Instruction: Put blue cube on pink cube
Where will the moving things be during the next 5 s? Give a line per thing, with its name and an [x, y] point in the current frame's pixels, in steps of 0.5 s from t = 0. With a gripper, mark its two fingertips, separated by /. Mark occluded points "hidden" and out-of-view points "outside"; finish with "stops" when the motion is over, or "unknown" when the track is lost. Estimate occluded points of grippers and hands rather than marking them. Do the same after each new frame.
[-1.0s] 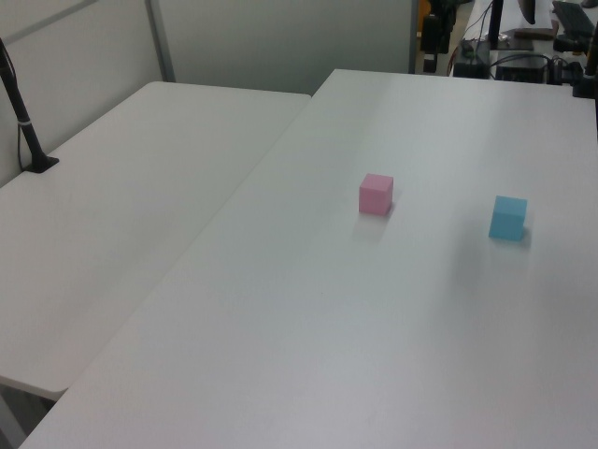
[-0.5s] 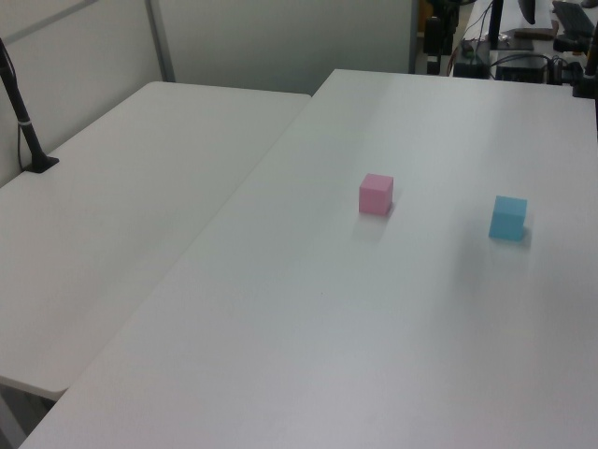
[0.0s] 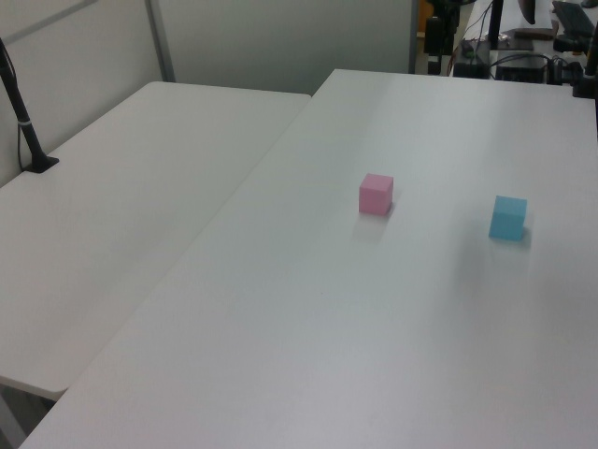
blue cube: [508, 218] [508, 218] [508, 218] [508, 218] [508, 218] [508, 218] [508, 218] [508, 216] [505, 213] [493, 161] [470, 122]
gripper: [446, 57]/[434, 75] [448, 56]/[436, 74] [468, 56]/[458, 74] [508, 86]/[504, 109] [515, 142]/[510, 166] [521, 178]/[515, 202] [515, 193]/[510, 218] [510, 210]/[509, 226] [507, 207]/[505, 223] [498, 166]/[495, 181] [485, 99]/[482, 112]

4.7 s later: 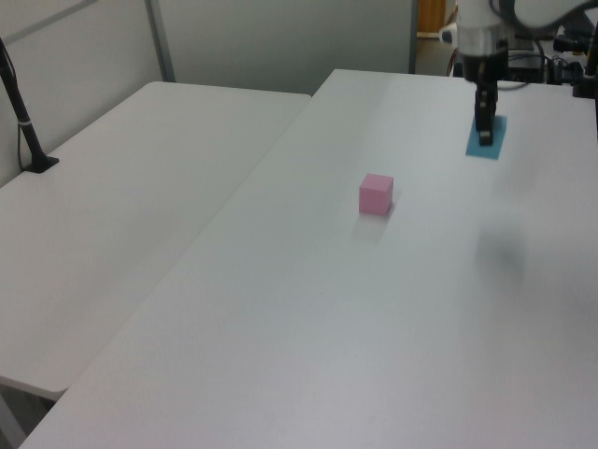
blue cube: [487, 137] [456, 109] [417, 110] [388, 139] [379, 160] [376, 171] stops
gripper: [489, 132]/[486, 146] [469, 94]/[465, 107] [415, 106]/[409, 118] [390, 139]/[383, 151] [383, 163]/[375, 176] [382, 165]/[373, 178] [382, 168]/[374, 180] [385, 162]/[373, 181] [381, 142]/[368, 162] [397, 75]/[384, 94] [436, 47]/[423, 66]

